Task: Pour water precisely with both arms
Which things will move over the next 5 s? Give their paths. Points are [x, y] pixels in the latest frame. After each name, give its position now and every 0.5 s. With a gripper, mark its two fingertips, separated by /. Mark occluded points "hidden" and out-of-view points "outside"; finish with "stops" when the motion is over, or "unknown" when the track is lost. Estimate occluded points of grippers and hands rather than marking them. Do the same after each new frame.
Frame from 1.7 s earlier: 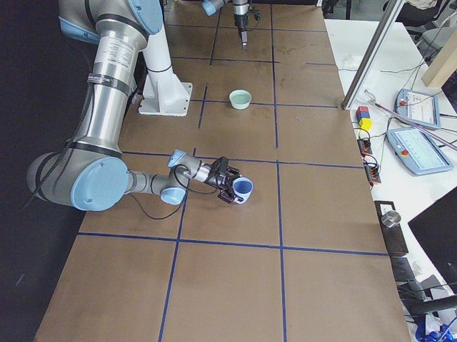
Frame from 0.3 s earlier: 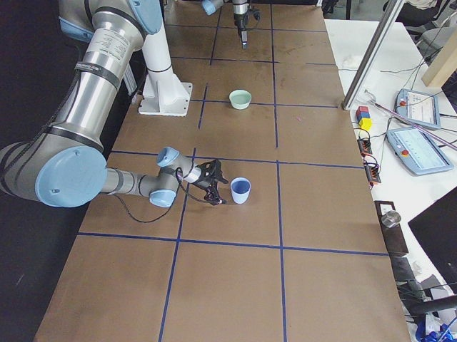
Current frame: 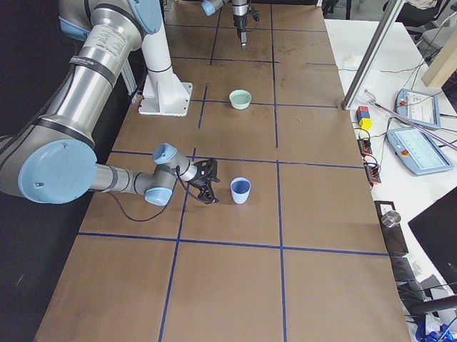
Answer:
pale green bowl: [240, 99] [240, 99] [240, 99] [240, 99] [240, 99] [240, 98] [241, 93] [243, 78] [246, 64] [248, 54] [251, 45]
robot's left gripper: [241, 46]/[244, 52] [236, 62]/[238, 68] [237, 75]/[239, 83] [238, 86]/[240, 93] [237, 92]/[238, 98] [237, 95]/[237, 98] [240, 91]/[240, 91] [243, 74]/[243, 75] [246, 61]/[246, 61] [250, 47]/[250, 47] [255, 38]/[255, 38]
robot's right gripper: [220, 183]/[219, 202] [212, 182]/[212, 200] [211, 185]/[213, 204] [212, 189]/[216, 210] [215, 191]/[220, 212] stops

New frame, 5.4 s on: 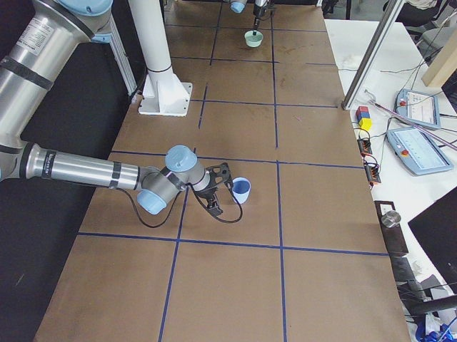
robot's left gripper: [254, 37]/[254, 37] [251, 36]/[251, 36] [250, 37]/[250, 37] [250, 36]/[249, 38] [251, 32]/[250, 36] [255, 13]/[253, 17] [256, 0]/[252, 5] outside outside stops
robot's right gripper: [217, 192]/[221, 212] [217, 192]/[221, 212] [217, 192]/[221, 212] [217, 191]/[221, 212] [216, 189]/[220, 210] [216, 190]/[220, 211] [216, 199]/[221, 221] [218, 198]/[222, 221] [220, 201]/[224, 224] [225, 201]/[230, 226] [221, 206]/[224, 231]

